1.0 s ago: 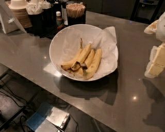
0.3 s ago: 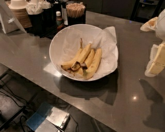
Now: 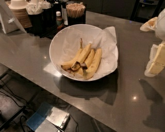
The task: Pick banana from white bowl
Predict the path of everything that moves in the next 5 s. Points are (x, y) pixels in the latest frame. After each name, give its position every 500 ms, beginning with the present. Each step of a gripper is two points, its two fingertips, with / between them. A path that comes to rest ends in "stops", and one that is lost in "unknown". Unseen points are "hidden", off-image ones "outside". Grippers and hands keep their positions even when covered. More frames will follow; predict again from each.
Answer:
white and yellow robot gripper: (147, 75)/(141, 28) (151, 76)/(143, 28) (158, 69)/(145, 17) (160, 61)/(143, 7) outside (113, 7)/(111, 0) (86, 10)/(95, 0) stops

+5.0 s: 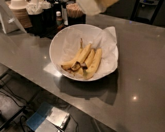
white and yellow robot gripper: (86, 10)/(96, 0) (86, 10)/(96, 0) (85, 26)/(105, 0) (87, 52)/(112, 11) (84, 72)/(106, 45) (82, 73)/(105, 46) (78, 77)/(101, 49) (75, 77)/(95, 52) (77, 69)/(88, 56) (80, 64)/(84, 59) (85, 53)/(88, 49)

